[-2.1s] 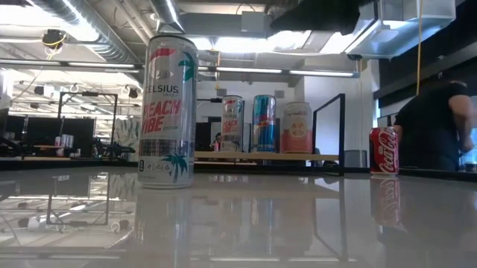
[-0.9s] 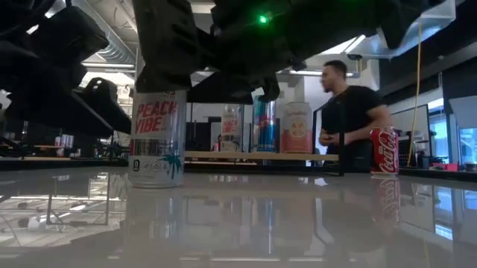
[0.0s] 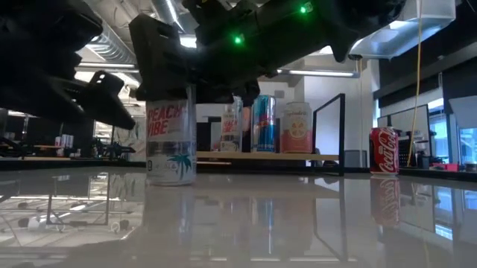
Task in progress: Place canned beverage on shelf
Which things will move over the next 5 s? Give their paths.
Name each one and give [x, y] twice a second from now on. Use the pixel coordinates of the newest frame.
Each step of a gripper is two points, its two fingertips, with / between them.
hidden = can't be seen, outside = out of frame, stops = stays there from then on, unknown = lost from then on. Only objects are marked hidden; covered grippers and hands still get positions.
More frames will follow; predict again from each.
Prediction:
white Celsius Peach Vibe can: [171, 119] [188, 84] [211, 105] [220, 115] [224, 121] [225, 121] [226, 119] [228, 119] [228, 118] [231, 118] [233, 119]
robot's left gripper: [132, 127]/[85, 122] [106, 131]/[43, 125] stops
robot's right gripper: [148, 97]/[174, 101] [165, 56]/[186, 58] [197, 93]/[214, 92] [205, 104]/[221, 103] [207, 109]/[223, 107] [208, 110]/[226, 108] [209, 110]/[230, 106] [211, 109]/[231, 104] [210, 101]/[230, 96] [213, 96]/[233, 92] [219, 65]/[239, 62]

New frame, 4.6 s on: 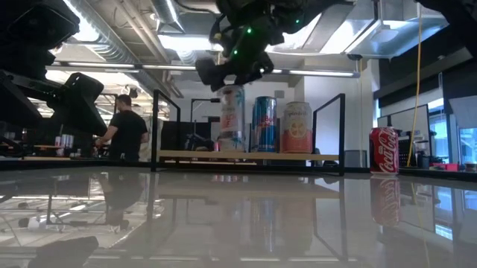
red Coca-Cola can: [384, 151] [384, 151] [384, 151] [384, 151] [384, 151] [384, 151] [384, 151] [381, 151] [376, 141] [378, 104] [331, 102]
robot's left gripper: [105, 133]/[42, 124] [104, 134]/[43, 124] [108, 124]/[49, 105] [132, 114]/[91, 99] [136, 114]/[94, 105] [147, 127]/[110, 119] [147, 127]/[111, 119] [151, 127]/[118, 120] stops
robot's right gripper: [214, 91]/[234, 87] [223, 49]/[243, 48] [313, 26]/[332, 30] [351, 70]/[372, 64] [368, 108]/[387, 101] [366, 129]/[389, 119] [368, 139]/[390, 130] [373, 147]/[393, 140] [370, 133]/[386, 128] [377, 94]/[393, 94] [345, 80]/[356, 89]

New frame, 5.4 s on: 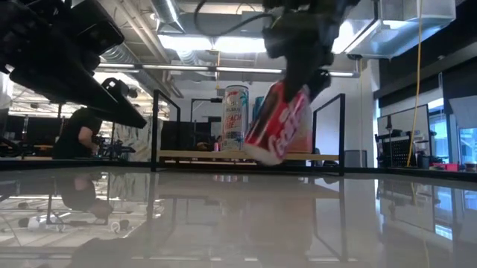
red Coca-Cola can: [277, 123] [240, 126] [231, 136] [227, 138] [225, 138] [222, 138] [216, 137] [212, 137] stops
robot's left gripper: [145, 126]/[117, 110] [122, 138]/[94, 127] [123, 137]/[96, 127] [142, 119]/[124, 105] [166, 117]/[135, 91] [204, 135]/[187, 115] [206, 155]/[203, 142] [183, 172]/[180, 162] [172, 136]/[159, 116] [176, 85]/[162, 71] [218, 84]/[211, 65]
robot's right gripper: [288, 102]/[296, 113] [250, 105]/[260, 114] [239, 116]/[252, 124] [240, 97]/[253, 110] [268, 115]/[279, 112] [243, 132]/[263, 125] [238, 132]/[256, 128] [231, 126]/[249, 127] [242, 95]/[256, 102] [263, 101]/[275, 108] [284, 133]/[295, 136]

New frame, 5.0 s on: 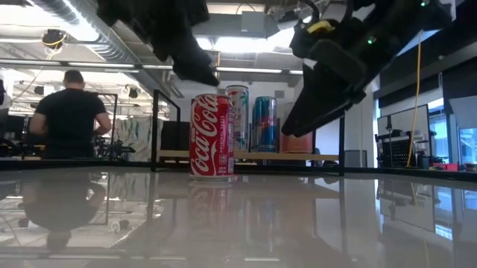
red Coca-Cola can: [212, 137] [212, 137] [207, 131] [189, 99] [168, 36] [189, 74] [198, 107] [199, 124] stops
robot's left gripper: [218, 84]/[211, 65] [222, 104]/[216, 90] [221, 115]/[215, 106] [202, 81]/[196, 69] [172, 23]/[168, 10] [190, 58]/[192, 53] [199, 93]/[202, 89] [200, 110]/[204, 106] stops
robot's right gripper: [284, 133]/[295, 136] [285, 136]/[295, 141] [283, 135]/[294, 139] [269, 126]/[278, 122] [258, 116]/[267, 121] [254, 111]/[267, 120] [248, 126]/[263, 133] [248, 130]/[263, 139] stops

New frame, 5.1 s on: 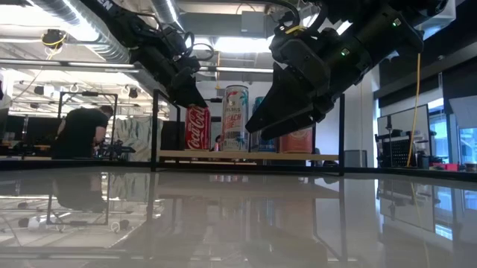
red Coca-Cola can: hidden hidden hidden hidden hidden hidden hidden hidden hidden [410, 85] [279, 63]
robot's left gripper: [201, 111]/[206, 106] [199, 94]/[205, 90] [190, 44]/[186, 29] [169, 56]/[138, 18] [166, 44]/[124, 3] [166, 45]/[127, 5] [166, 40]/outside [158, 32]/outside [160, 34]/outside [160, 38]/outside [145, 108]/[121, 89]
robot's right gripper: [249, 130]/[263, 139] [249, 131]/[263, 139] [242, 101]/[255, 119] outside/[383, 51] outside outside outside outside outside [435, 7]/[420, 38] [285, 55]/[285, 65]

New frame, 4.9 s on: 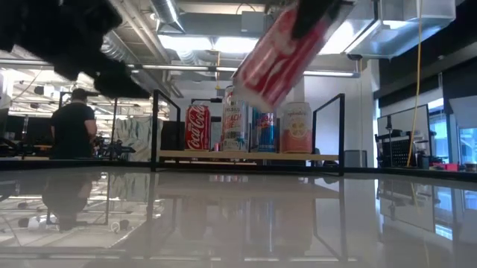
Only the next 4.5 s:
red Coca-Cola can: [285, 54] [256, 101] [285, 126] [301, 135] stops
robot's left gripper: [151, 95]/[124, 72] [134, 129]/[110, 113] [144, 116]/[125, 99] [147, 111]/[128, 93] [146, 111]/[127, 92] stops
robot's right gripper: [298, 38]/[299, 52] [263, 93]/[263, 98] [307, 107]/[303, 109] [308, 118]/[302, 119] [311, 73]/[303, 79] [311, 71]/[310, 84] [307, 76]/[305, 90] [291, 74]/[299, 85] [295, 76]/[298, 92] [290, 110]/[293, 120]

